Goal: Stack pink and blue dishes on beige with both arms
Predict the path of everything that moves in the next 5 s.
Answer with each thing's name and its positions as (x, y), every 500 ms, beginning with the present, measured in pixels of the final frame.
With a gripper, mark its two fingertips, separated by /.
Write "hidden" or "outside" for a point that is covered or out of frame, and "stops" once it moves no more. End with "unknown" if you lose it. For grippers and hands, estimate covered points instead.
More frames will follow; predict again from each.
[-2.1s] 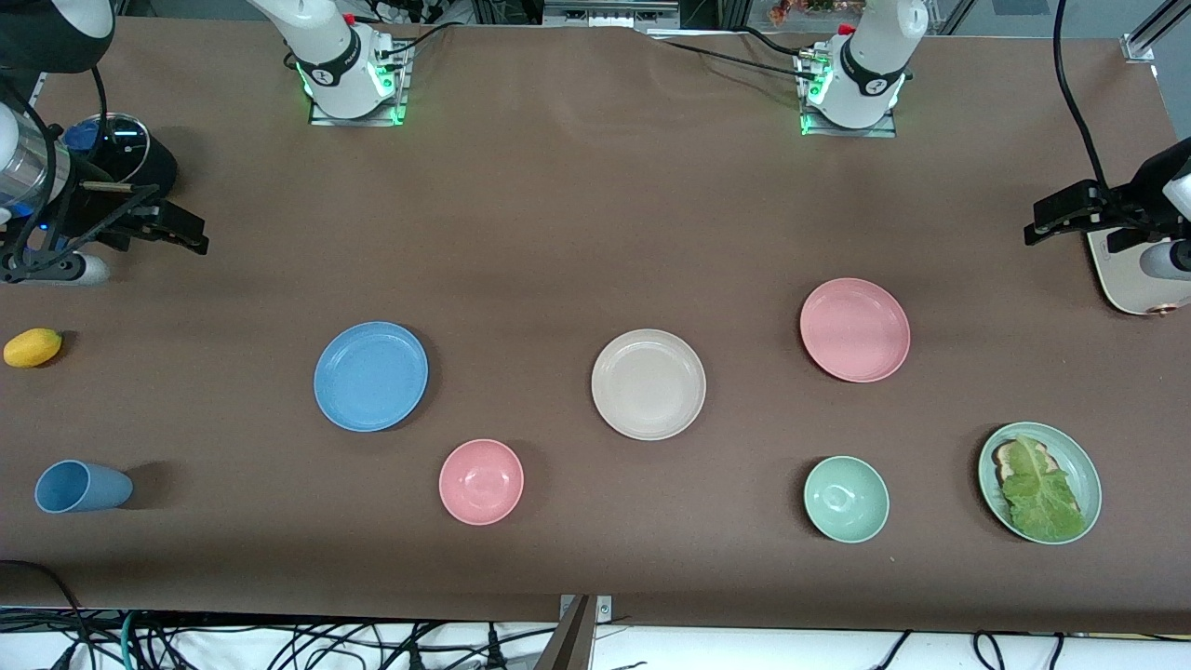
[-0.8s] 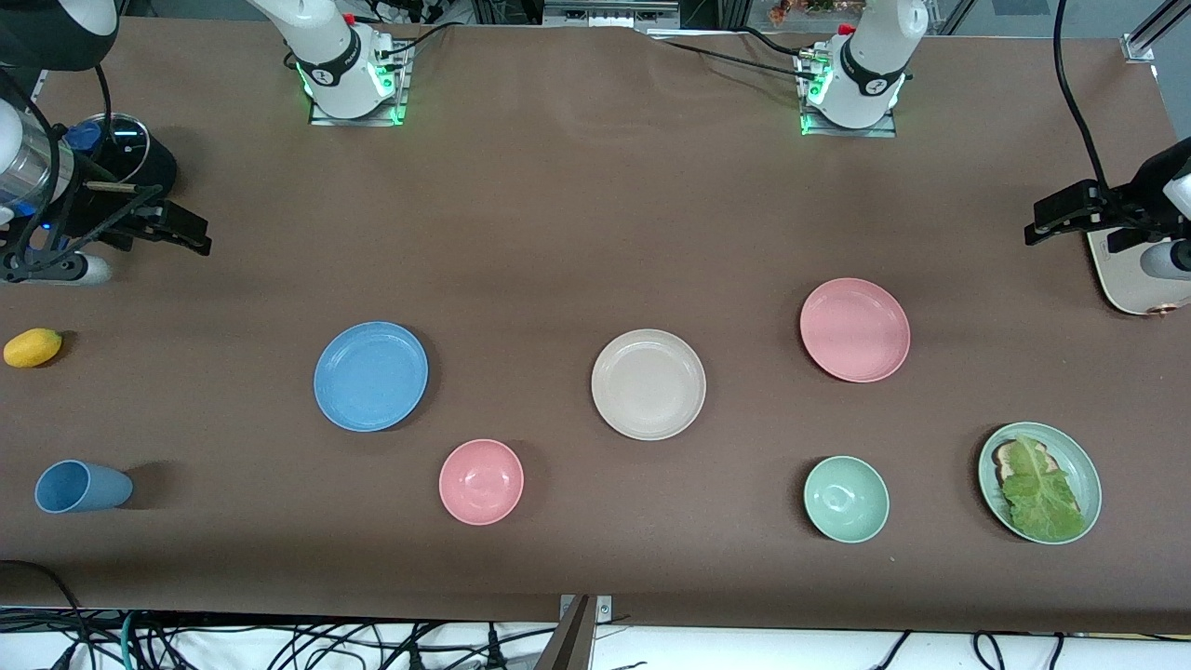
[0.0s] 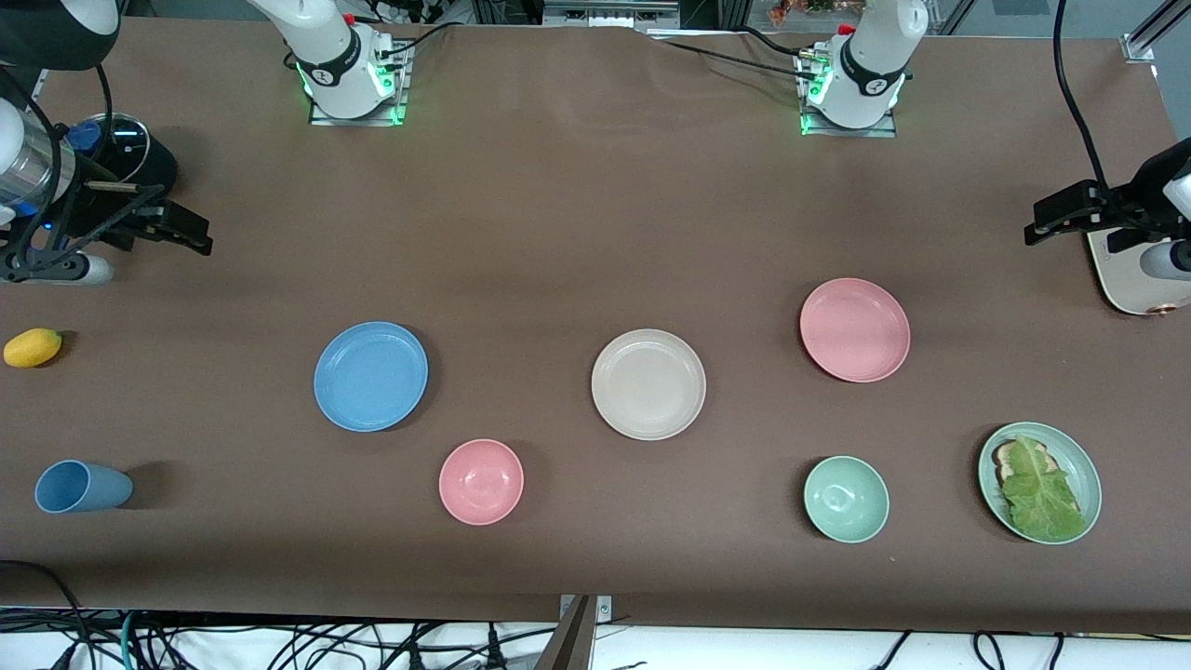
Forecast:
robot's left gripper: (1029, 236)/(1105, 243) (1029, 236)/(1105, 243) (1017, 251)/(1090, 257) (976, 300)/(1040, 306) (954, 343)/(1014, 346) (924, 372)/(977, 374) (935, 378)/(975, 384) (917, 377)/(956, 386) (901, 361)/(939, 373) (878, 341)/(914, 356) (879, 340)/(904, 350)
robot's right gripper: (134, 245)/(206, 248) (134, 245)/(206, 248) (134, 245)/(205, 248) (134, 245)/(205, 248) (134, 245)/(205, 248) (133, 245)/(205, 248) (132, 245)/(203, 249) (131, 245)/(201, 249) (130, 245)/(200, 250) (144, 257)/(212, 262) (159, 290)/(227, 291)

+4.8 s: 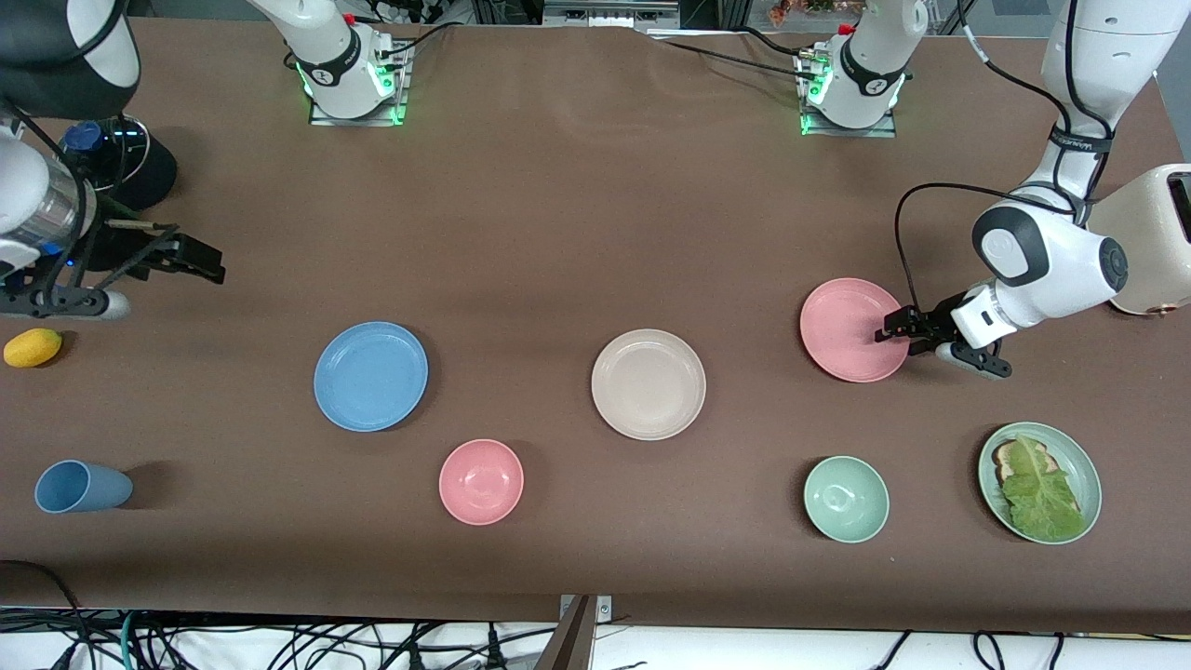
pink plate: (854, 329) (850, 329) (850, 330) (849, 333) (830, 340) (766, 351) (687, 361) (651, 372) (646, 378) stops
robot's left gripper: (877, 338)/(909, 351) (880, 340)/(906, 350) (884, 343)/(908, 353) (896, 348)/(898, 349) (892, 353)/(893, 354) (809, 363)/(811, 364) (736, 372)/(738, 372) (697, 377)/(699, 377) (697, 382)/(700, 382) (691, 387)/(711, 389) (699, 383)/(722, 386)
robot's right gripper: (150, 273)/(218, 276) (187, 325)/(251, 325) (219, 358)/(278, 358) (243, 373)/(298, 373) (261, 378)/(314, 378) (275, 380)/(326, 380) (290, 372)/(333, 372) (301, 370)/(332, 370) (315, 370)/(321, 370) (316, 372)/(319, 372) (300, 374)/(302, 374)

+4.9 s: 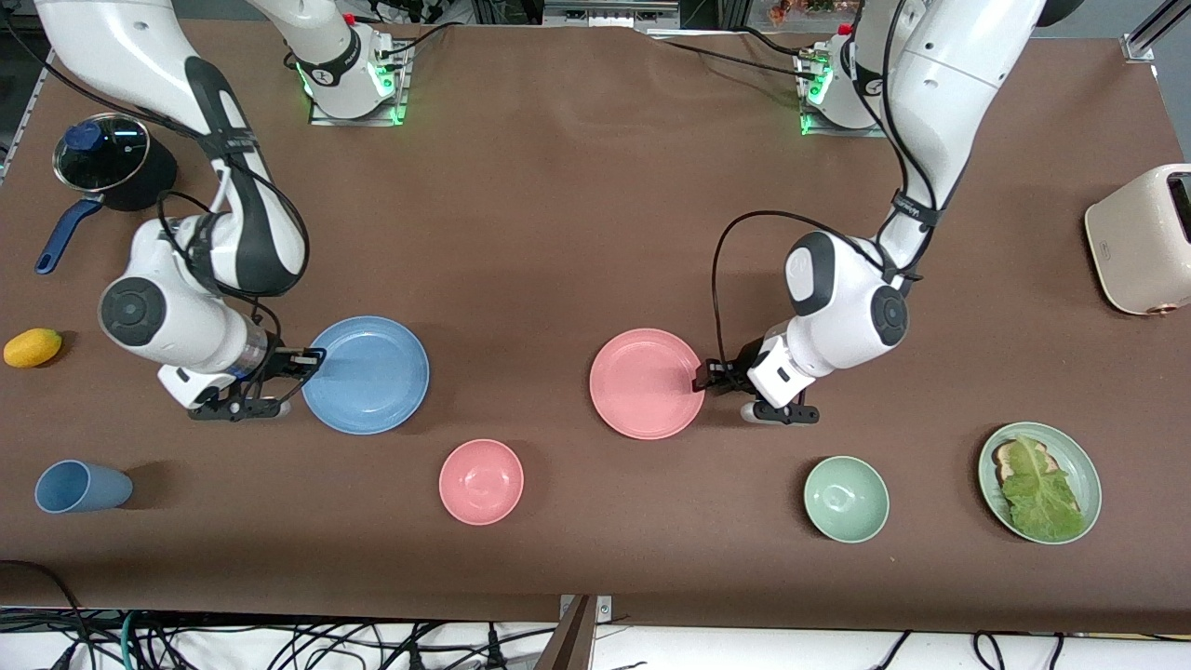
blue plate: (365, 374) (384, 365) (455, 352) (560, 345) (621, 352) (644, 368) (649, 379) stops
robot's left gripper: (694, 386)/(716, 388) (765, 372)/(792, 378) (859, 352)/(898, 360) (940, 329)/(1003, 339) (1007, 306)/(1078, 314) (994, 245)/(1070, 256) (977, 218)/(1054, 231) (981, 209)/(1053, 217) (971, 202)/(1042, 210) stops
robot's right gripper: (303, 374)/(305, 374) (308, 369)/(311, 369) (376, 353)/(379, 353) (507, 335)/(509, 336) (566, 336)/(568, 336) (596, 349)/(598, 350) (595, 359)/(597, 360) (584, 360)/(600, 364) (528, 359)/(571, 369) (393, 346)/(455, 353) (261, 297)/(329, 299)

